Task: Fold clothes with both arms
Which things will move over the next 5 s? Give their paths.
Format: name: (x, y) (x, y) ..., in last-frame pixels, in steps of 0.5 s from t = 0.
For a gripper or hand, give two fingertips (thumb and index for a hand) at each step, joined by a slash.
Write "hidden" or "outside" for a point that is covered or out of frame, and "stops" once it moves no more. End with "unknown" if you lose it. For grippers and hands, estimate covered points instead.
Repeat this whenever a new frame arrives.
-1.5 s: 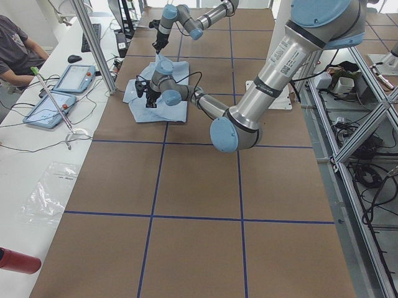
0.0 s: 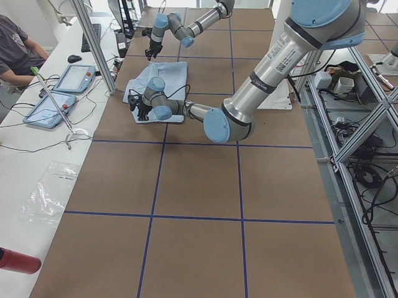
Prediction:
light blue shirt: (159, 93) (159, 93) (159, 93) (159, 93) (162, 92) (180, 86) (198, 80) (210, 78) (215, 79) stops
robot's left gripper: (140, 120)/(139, 117) (136, 119)/(135, 114) (137, 120)/(136, 115) (138, 121)/(137, 117) (138, 121)/(137, 117) (138, 120)/(137, 115) (142, 115)/(141, 110) (164, 103)/(162, 97) (191, 98)/(188, 91) (208, 105)/(204, 97) (210, 105)/(207, 98)
robot's right gripper: (149, 60)/(154, 58) (163, 57)/(171, 53) (180, 62)/(188, 59) (181, 65)/(188, 62) (181, 65)/(184, 64) (191, 59)/(191, 59) (225, 53)/(225, 53) (256, 51)/(257, 49) (245, 51)/(252, 43) (205, 46)/(216, 43) (192, 46)/(202, 43)

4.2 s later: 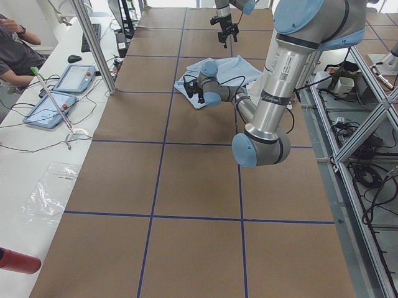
light blue shirt: (217, 79) (217, 79) (217, 79) (208, 84) (196, 90) (188, 93) stops
hand on the right: (3, 24)/(0, 21) (1, 21)/(0, 16) (1, 19)/(0, 14) (1, 18)/(0, 13) (1, 16)/(0, 11) (2, 17)/(0, 12) (4, 21)/(1, 17) (26, 33)/(26, 31) (48, 46)/(52, 45) (52, 48)/(56, 48) (52, 48)/(55, 48)
robot's left gripper: (198, 102)/(195, 94) (211, 105)/(207, 98) (209, 103)/(206, 98) (203, 101)/(203, 101) (177, 106)/(177, 106) (148, 107)/(148, 105) (155, 112)/(154, 99) (161, 112)/(160, 97) (163, 114)/(162, 99) stops
robot's right gripper: (226, 49)/(236, 43) (195, 46)/(205, 43) (192, 46)/(202, 43) (192, 46)/(202, 43) (192, 46)/(202, 43) (192, 48)/(202, 45) (196, 63)/(205, 59) (214, 80)/(217, 72) (218, 90)/(217, 80) (220, 91)/(218, 81) (222, 85)/(219, 74)

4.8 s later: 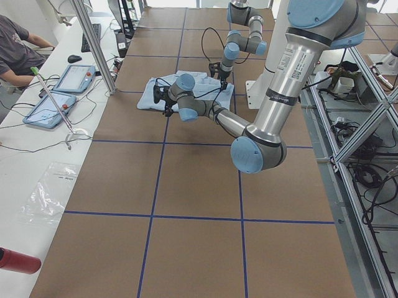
robot's right gripper: (221, 89)/(218, 79) (225, 76)/(222, 66) (226, 72)/(223, 61) (220, 76)/(225, 68) (218, 81)/(229, 78) (220, 86)/(231, 86) (221, 87)/(233, 86) (223, 88)/(234, 87) (226, 89)/(233, 88) (229, 89)/(229, 89) (229, 84)/(229, 84)

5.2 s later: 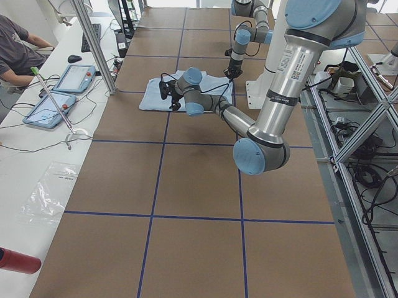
light blue shirt: (188, 92) (189, 92) (190, 92) (190, 92) (190, 92) (190, 92) (190, 92) (189, 91) (188, 90) (185, 90) (179, 90)
robot's left gripper: (171, 108)/(169, 92) (206, 104)/(200, 91) (227, 105)/(220, 92) (236, 108)/(228, 97) (238, 110)/(230, 100) (239, 109)/(232, 101) (236, 106)/(235, 105) (236, 99)/(236, 99) (233, 86)/(233, 86) (208, 80)/(208, 80) (184, 86)/(184, 85)
robot's right gripper: (230, 83)/(230, 83) (231, 81)/(231, 81) (232, 80)/(232, 80) (232, 80)/(232, 80) (232, 80)/(232, 80) (232, 80)/(232, 80) (232, 80)/(232, 80) (232, 79)/(232, 79) (229, 70)/(229, 70) (208, 62)/(208, 62) (187, 63)/(187, 63)

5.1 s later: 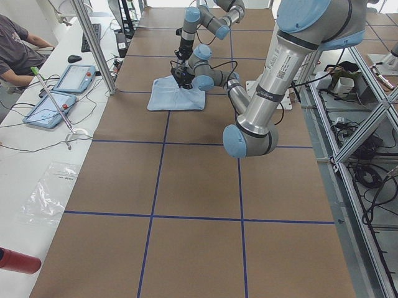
robot's left gripper: (181, 86)/(181, 86) (160, 93)/(160, 93) (151, 98)/(151, 98) (148, 101)/(148, 101) (142, 107)/(140, 100) (143, 110)/(142, 101) (147, 121)/(150, 107) (147, 144)/(156, 129) (148, 174)/(161, 159) (157, 191)/(170, 174) (163, 194)/(175, 175)
robot's right gripper: (184, 64)/(185, 64) (166, 71)/(166, 71) (159, 74)/(159, 74) (154, 77)/(154, 77) (142, 73)/(152, 71) (147, 60)/(156, 56) (160, 38)/(166, 32) (177, 16)/(180, 11) (190, 7)/(191, 2) (193, 8)/(193, 3) (193, 9)/(194, 4)

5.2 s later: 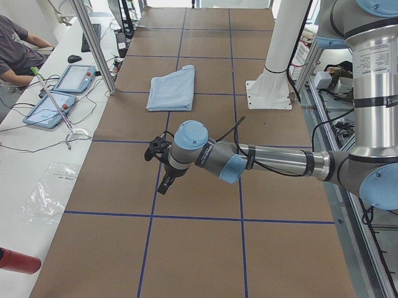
robot's left gripper: (162, 190)/(174, 172) (164, 186)/(176, 167) (168, 187)/(179, 168) (167, 187)/(178, 168) (169, 197)/(180, 177) (172, 204)/(181, 184) (175, 203)/(184, 183) (178, 203)/(187, 182) (180, 203)/(189, 182) (181, 205)/(189, 184) (178, 208)/(186, 187)

